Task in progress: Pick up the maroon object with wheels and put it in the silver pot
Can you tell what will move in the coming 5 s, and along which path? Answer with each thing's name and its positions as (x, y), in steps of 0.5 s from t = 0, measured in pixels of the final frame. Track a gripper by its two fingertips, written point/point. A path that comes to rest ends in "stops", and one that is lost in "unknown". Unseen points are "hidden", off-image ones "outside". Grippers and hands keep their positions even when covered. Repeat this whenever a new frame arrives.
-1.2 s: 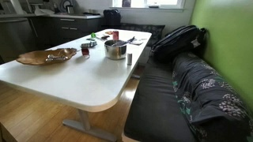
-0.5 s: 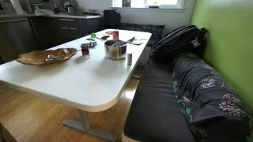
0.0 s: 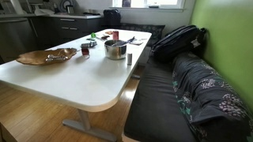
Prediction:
maroon object with wheels: (85, 52) (85, 52) (85, 52) (85, 52) (85, 52) (85, 52) (85, 52) (85, 52) (85, 52) (85, 51) (85, 42)
gripper: outside outside (69, 19)/(57, 20) (72, 20)/(67, 23) (74, 32)/(75, 34) (81, 38)/(80, 36) (83, 52)/(82, 47) (85, 52)/(84, 47) (85, 56)/(84, 50) (86, 55)/(85, 53) (86, 48)/(86, 48)

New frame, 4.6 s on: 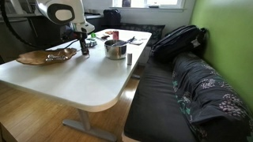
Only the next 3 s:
maroon object with wheels: (85, 51) (85, 40) (91, 22) (109, 35) (111, 38) (113, 39) (114, 36)
gripper: (86, 55)/(85, 54) (86, 44)/(86, 44) (92, 23)/(91, 23) (110, 40)/(110, 40) (113, 45)/(113, 45) (113, 43)/(113, 42) (113, 34)/(113, 34)

